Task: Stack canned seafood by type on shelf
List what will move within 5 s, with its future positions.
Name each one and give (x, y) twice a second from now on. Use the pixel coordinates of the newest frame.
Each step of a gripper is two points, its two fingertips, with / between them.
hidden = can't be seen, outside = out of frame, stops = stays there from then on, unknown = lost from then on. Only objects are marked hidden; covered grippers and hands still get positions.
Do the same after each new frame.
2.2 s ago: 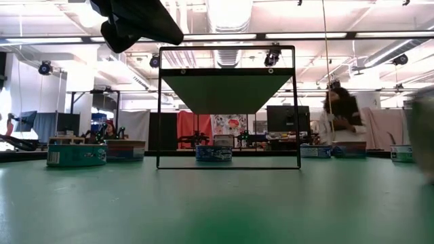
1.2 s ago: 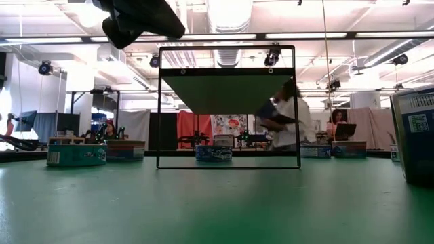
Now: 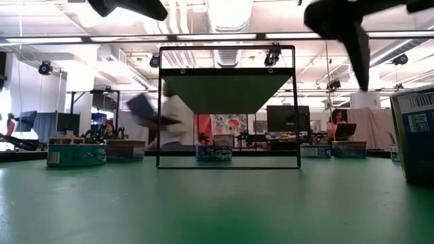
blue-labelled seafood can: (419, 134) (429, 136) hidden (243, 38) (234, 68) hidden hidden hidden hidden hidden hidden
robot's left gripper: (165, 17)/(165, 17) (165, 17)/(165, 17) (165, 18)/(165, 18) (147, 16)/(147, 16) (141, 13)/(141, 13) (141, 13)/(141, 13) (141, 25)/(141, 25) (143, 30)/(143, 30) (143, 30)/(143, 30) (143, 30)/(143, 30) (143, 35)/(143, 35)
robot's right gripper: outside/(370, 92) outside/(422, 117) outside (246, 31)/(250, 44) (239, 62)/(242, 75) (245, 72)/(250, 83) (248, 78)/(252, 89) (246, 79)/(252, 91) (246, 78)/(256, 96) (257, 80)/(266, 95) (270, 68)/(272, 73)

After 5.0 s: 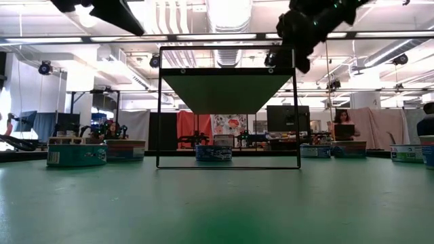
robot's left gripper: (143, 35)/(143, 35) (150, 33)/(150, 33) (149, 32)/(149, 32) (149, 32)/(149, 32) (149, 32)/(149, 32) (149, 32)/(149, 32) (147, 43)/(147, 43) (87, 87)/(87, 87) (71, 132)/(71, 132) (80, 145)/(80, 145) (88, 149)/(88, 149)
robot's right gripper: (270, 68)/(272, 73) (255, 87)/(255, 87) (245, 94)/(245, 94) (246, 93)/(246, 93) (248, 100)/(248, 100) (258, 86)/(258, 86) (262, 46)/(262, 46) (276, 43)/(276, 43) (274, 26)/(274, 26) (272, 13)/(272, 13) (272, 15)/(272, 15)

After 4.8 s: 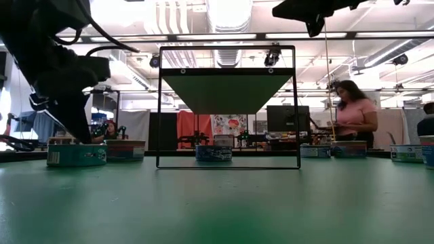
teal skipjack tuna can: (77, 155) (85, 156) (87, 159) (75, 163) (53, 166) (47, 167) (47, 167) (47, 167) (47, 167) (49, 166) (50, 163)
robot's left gripper: (87, 143)/(87, 143) (96, 147)/(96, 147) (94, 149)/(94, 149) (79, 152)/(79, 152) (22, 139)/(22, 139) (61, 103)/(61, 103) (40, 50)/(40, 50) outside outside outside outside
robot's right gripper: (272, 14)/(272, 14) (272, 15)/(272, 15) (275, 20)/(275, 21) (290, 6)/(290, 6) outside outside outside outside (142, 76)/(143, 76) (119, 127)/(124, 134) (106, 111)/(143, 153)

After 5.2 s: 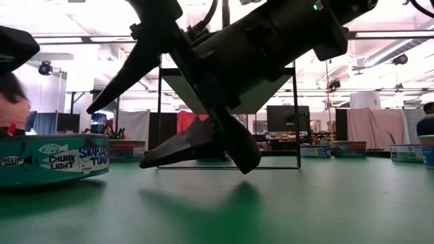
teal skipjack tuna can: (50, 161) (46, 145) (48, 136) (50, 127) (52, 118) hidden hidden hidden (233, 56) hidden hidden
robot's left gripper: outside outside outside outside outside outside outside (68, 62)/(68, 62) (104, 65)/(104, 65) (127, 75)/(127, 75) (123, 73)/(123, 73)
robot's right gripper: (103, 108)/(146, 156) (83, 110)/(128, 159) (51, 108)/(95, 150) (67, 120)/(88, 138) (78, 92)/(100, 113) outside outside (233, 16)/(237, 27) (242, 51)/(245, 61) (254, 72)/(258, 82) (258, 76)/(261, 86)

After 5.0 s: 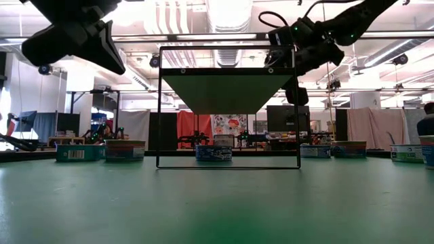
robot's right gripper: (258, 76)/(261, 86) (257, 74)/(262, 89) (255, 75)/(263, 93) (253, 71)/(264, 96) (247, 65)/(258, 90) (254, 65)/(269, 82) (249, 47)/(258, 62) (259, 79)/(259, 79) (259, 87)/(259, 87) (259, 83)/(259, 83) (232, 84)/(232, 84)

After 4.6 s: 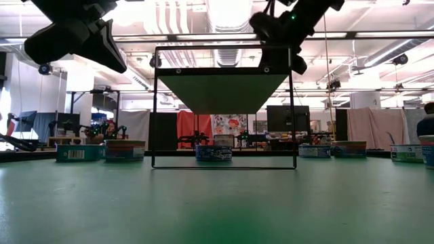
robot's right gripper: (257, 81)/(257, 81) (232, 87)/(232, 87) (240, 87)/(240, 87) (243, 89)/(243, 89) (240, 76)/(241, 76) (275, 86)/(275, 86) (267, 93)/(267, 93) (267, 93)/(267, 93) (266, 94)/(266, 94) (276, 87)/(276, 87) (281, 79)/(281, 79)

